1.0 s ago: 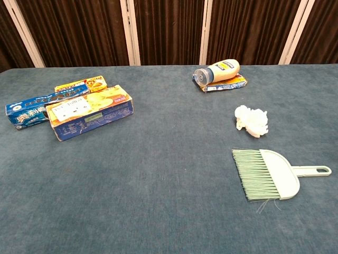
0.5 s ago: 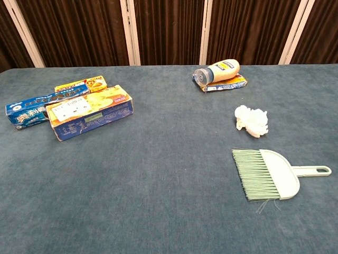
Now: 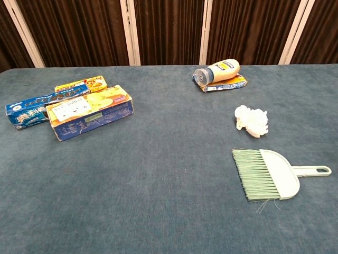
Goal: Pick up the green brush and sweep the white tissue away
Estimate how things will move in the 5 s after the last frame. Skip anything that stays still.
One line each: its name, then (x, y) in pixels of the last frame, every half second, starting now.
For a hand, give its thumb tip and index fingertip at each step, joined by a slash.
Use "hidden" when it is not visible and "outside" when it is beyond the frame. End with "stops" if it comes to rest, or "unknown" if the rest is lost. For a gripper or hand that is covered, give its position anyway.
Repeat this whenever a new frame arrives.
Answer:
green hand brush: (274, 174) (274, 174) (274, 174) (274, 174) (274, 174) (274, 174) (272, 172) (266, 157) (259, 134) (255, 122) (276, 95)
right robot hand: outside outside (335, 169)/(316, 140) (326, 175)/(311, 150) (316, 179)/(305, 159) (307, 178)/(300, 162) (305, 170)/(298, 159) (301, 148)/(294, 139) (293, 123)/(287, 115) (284, 111)/(278, 103) (298, 91)/(293, 83)

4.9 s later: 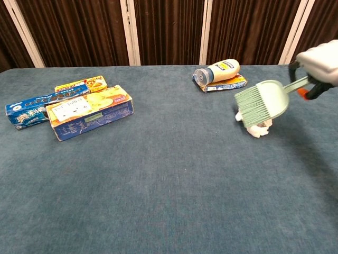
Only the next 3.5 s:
green hand brush: (269, 99) (317, 62) (274, 87) (272, 103) (322, 82) (334, 67) (293, 113) (261, 150)
small white tissue wad: hidden (253, 101) hidden (254, 101) (267, 89) (265, 90) stops
long crumpled white tissue: (249, 117) (270, 114) (272, 115) hidden (301, 105) stops
crumpled white tissue: (260, 126) (288, 119) (289, 119) (289, 120) (318, 119) (321, 119) stops
right robot hand: (298, 91)/(293, 83) outside (286, 79)/(278, 72) (299, 85)/(292, 78) outside outside outside (294, 134)/(286, 125)

